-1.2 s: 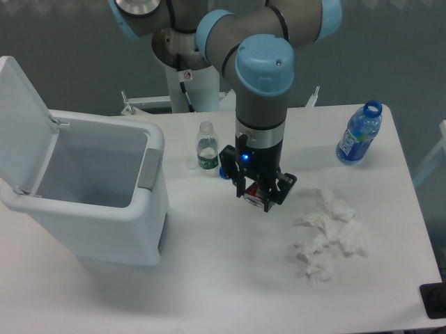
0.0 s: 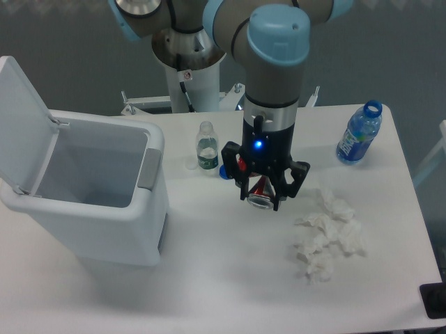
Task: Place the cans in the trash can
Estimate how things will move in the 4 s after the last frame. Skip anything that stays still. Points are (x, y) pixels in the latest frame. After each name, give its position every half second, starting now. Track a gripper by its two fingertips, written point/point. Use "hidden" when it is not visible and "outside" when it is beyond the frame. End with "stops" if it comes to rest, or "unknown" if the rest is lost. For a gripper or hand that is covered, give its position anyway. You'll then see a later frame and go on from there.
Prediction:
crushed red can: (254, 181) (238, 164) (209, 145) (171, 139) (131, 140) (102, 143) (95, 148) (117, 213) (114, 205)
gripper: (273, 206)/(250, 198) (261, 187)/(234, 184) (242, 165)/(214, 165) (193, 156)/(161, 155) (148, 162)/(114, 157) (127, 170)/(94, 163) (123, 174)/(86, 167) (122, 175)/(72, 162) (127, 175)/(72, 158)

